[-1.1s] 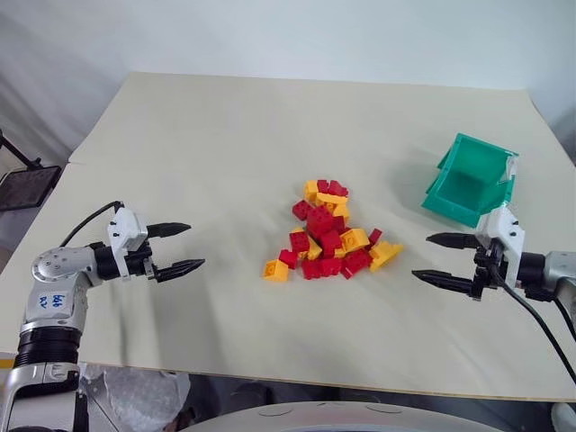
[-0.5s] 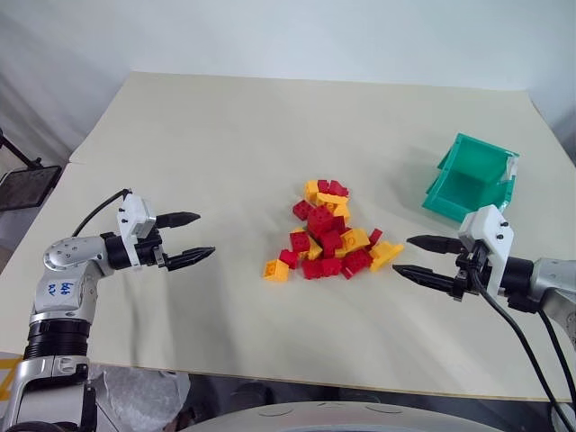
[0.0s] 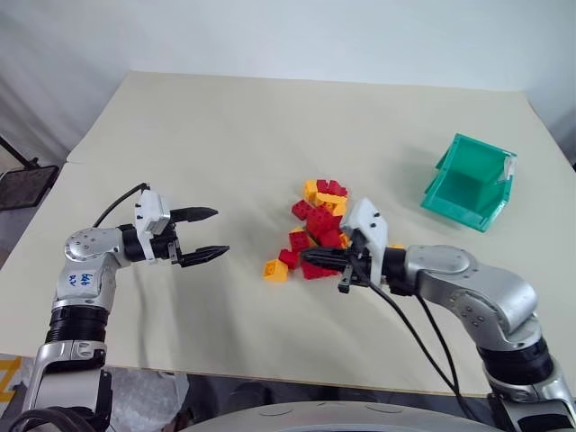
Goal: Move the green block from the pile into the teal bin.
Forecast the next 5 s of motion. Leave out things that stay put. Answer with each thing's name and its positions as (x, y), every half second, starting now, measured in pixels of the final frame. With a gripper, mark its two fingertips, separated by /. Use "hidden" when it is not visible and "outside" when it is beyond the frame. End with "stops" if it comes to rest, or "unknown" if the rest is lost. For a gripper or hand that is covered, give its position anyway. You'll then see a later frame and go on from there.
green block: hidden hidden (306, 230) (308, 230) (309, 229) (307, 234) (305, 242) (318, 236) (355, 216) (432, 164) (445, 177)
pile of red and yellow blocks: (329, 234) (324, 232) (322, 229) (324, 229) (324, 229) (321, 231) (317, 234) (319, 235) (325, 234) (330, 233) (325, 232)
left gripper: (218, 212)/(229, 247) (226, 210)/(237, 247) (232, 208)/(243, 245) (233, 209)/(245, 245) (234, 211)/(245, 247) (232, 213)/(244, 249) (231, 214)/(244, 251) (235, 210)/(249, 247) (245, 205)/(258, 241) (273, 195)/(285, 232) (312, 166)/(329, 203)
right gripper: (301, 253)/(299, 256) (284, 223)/(282, 226) (337, 206)/(336, 209) (401, 222)/(388, 252) (340, 204)/(325, 239) (310, 214)/(299, 247) (298, 229)/(287, 262) (306, 226)/(295, 249) (339, 205)/(329, 220) (415, 145)/(402, 162) (447, 139)/(428, 157)

